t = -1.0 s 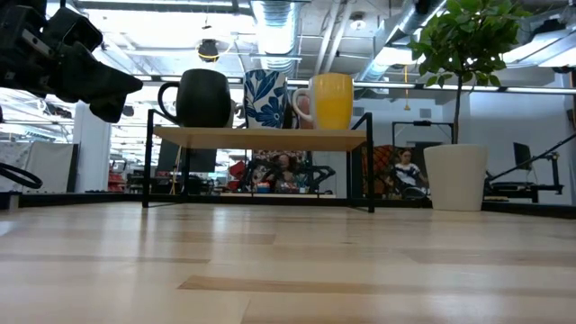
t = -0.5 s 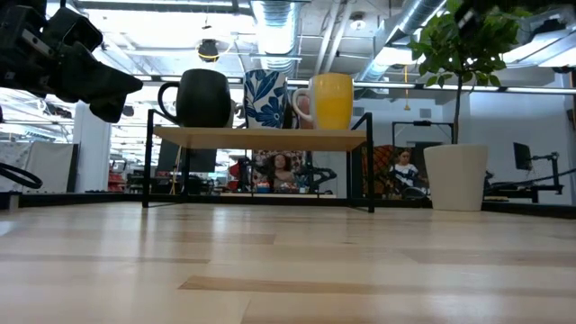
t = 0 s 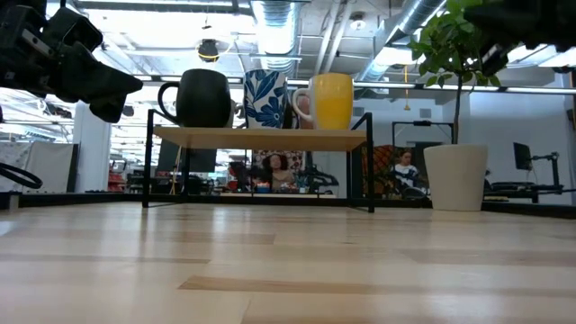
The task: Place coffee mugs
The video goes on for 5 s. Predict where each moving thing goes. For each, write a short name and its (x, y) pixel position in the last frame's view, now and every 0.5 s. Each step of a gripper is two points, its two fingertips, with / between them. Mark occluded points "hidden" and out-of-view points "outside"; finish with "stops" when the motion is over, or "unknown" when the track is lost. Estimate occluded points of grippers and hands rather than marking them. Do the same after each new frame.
robot's right gripper: (464, 12)/(464, 12) (470, 35)/(470, 35) (477, 61)/(476, 61) (480, 64)/(477, 67) stops

